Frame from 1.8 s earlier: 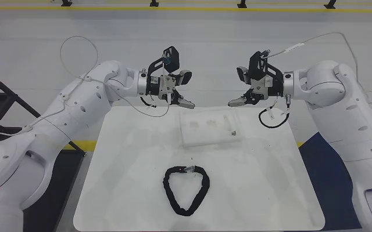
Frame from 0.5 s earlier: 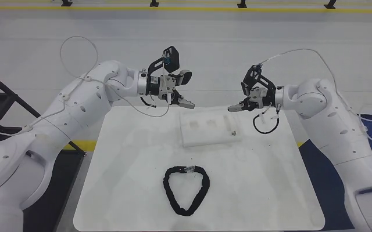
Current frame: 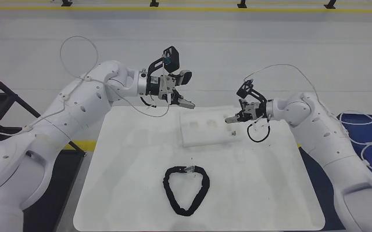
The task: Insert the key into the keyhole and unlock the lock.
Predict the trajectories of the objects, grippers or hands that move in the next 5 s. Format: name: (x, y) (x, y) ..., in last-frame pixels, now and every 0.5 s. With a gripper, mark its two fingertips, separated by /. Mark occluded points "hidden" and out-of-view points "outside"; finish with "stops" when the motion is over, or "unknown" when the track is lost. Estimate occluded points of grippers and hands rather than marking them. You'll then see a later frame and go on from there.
small silver key: (234, 133) (234, 133) (234, 133) (234, 133) (234, 133) (234, 133) (234, 133) (233, 133) (234, 130) (233, 125) (232, 121)
robot's right gripper: (226, 123)/(238, 105) (224, 124)/(243, 117) (224, 130)/(245, 125) (224, 130)/(245, 126) (217, 136)/(240, 132) (218, 137)/(239, 134) (227, 135)/(236, 134) (230, 135)/(234, 135) (233, 133)/(234, 133) (232, 126)/(232, 126) (231, 124)/(231, 124)

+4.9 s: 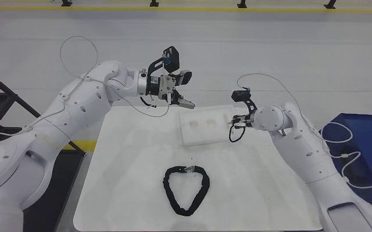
small silver key: (232, 122) (232, 117) (237, 117) (243, 118) stops
robot's left gripper: (190, 75)/(194, 108) (190, 75)/(194, 108) (190, 75)/(194, 108) (190, 75)/(194, 108) (190, 75)/(194, 108) (190, 82)/(194, 115) (184, 108)/(185, 139) (184, 128)/(184, 158) (188, 141)/(185, 171) (188, 141)/(185, 171) (187, 150)/(183, 181)
robot's right gripper: (231, 123)/(232, 123) (231, 118)/(232, 118) (238, 118)/(238, 118) (246, 120)/(246, 119) stops

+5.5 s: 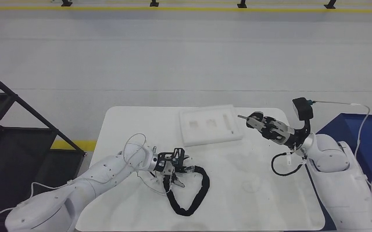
small silver key: (245, 118) (245, 118) (245, 118) (241, 122) (233, 131) (228, 142) (226, 146) (224, 147) (222, 147) stops
black chain lock: (187, 189) (187, 189) (186, 188) (186, 183) (189, 173) (193, 165) (195, 159) (199, 158) (202, 158) stops
robot's left gripper: (188, 156)/(184, 188) (190, 159)/(187, 183) (191, 166)/(191, 168) (194, 156)/(193, 157) (198, 151)/(198, 152) (202, 149)/(202, 151) (201, 148)/(201, 149) (207, 145)/(207, 147) (208, 138)/(208, 140) (210, 141)/(210, 142) (211, 141)/(211, 143)
robot's right gripper: (247, 119)/(247, 119) (247, 119)/(247, 119) (247, 119)/(247, 119) (246, 120)/(246, 119) (231, 136)/(231, 136) (227, 148)/(227, 148) (227, 147)/(227, 147) (223, 147)/(223, 146) (221, 149)/(222, 149) stops

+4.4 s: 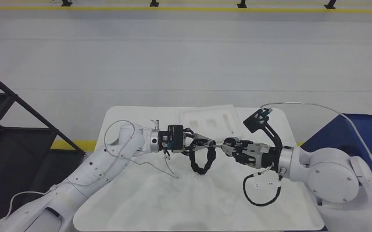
small silver key: (221, 147) (221, 146) (220, 145) (219, 144) (219, 144) (219, 141) (220, 136) (220, 135) (219, 134) (219, 135) (220, 138)
black chain lock: (202, 157) (201, 156) (201, 156) (200, 156) (200, 156) (198, 154) (196, 152) (196, 153) (196, 152) (196, 153) (197, 155)
robot's right gripper: (221, 148)/(221, 147) (220, 147)/(220, 147) (220, 145)/(220, 145) (218, 145)/(219, 144) (216, 144)/(217, 143) (209, 155)/(228, 135) (215, 171)/(232, 134) (209, 177)/(224, 137) (215, 168)/(232, 129) (217, 170)/(232, 128) (226, 170)/(227, 125)

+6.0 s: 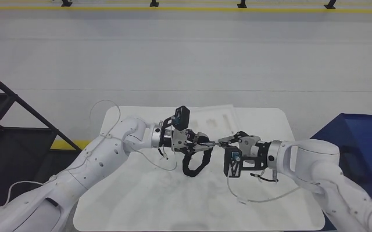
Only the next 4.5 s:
small silver key: (221, 143) (222, 144) (223, 147) (223, 147) (216, 154) (209, 161) (207, 165) (207, 167) stops
black chain lock: (198, 158) (200, 158) (205, 164) (206, 166) (203, 168) (199, 170) stops
robot's left gripper: (210, 143)/(210, 144) (211, 144)/(211, 146) (213, 146)/(213, 147) (212, 146)/(212, 147) (207, 151)/(207, 152) (198, 160)/(198, 161) (199, 145)/(201, 168) (202, 104)/(203, 138) (195, 80)/(198, 114) (195, 73)/(199, 105)
robot's right gripper: (219, 143)/(219, 142) (219, 145)/(220, 144) (220, 149)/(220, 148) (221, 160)/(226, 142) (226, 170)/(238, 133) (227, 170)/(239, 133) (226, 169)/(236, 135) (231, 148)/(237, 114) (232, 117)/(238, 83) (237, 110)/(242, 75)

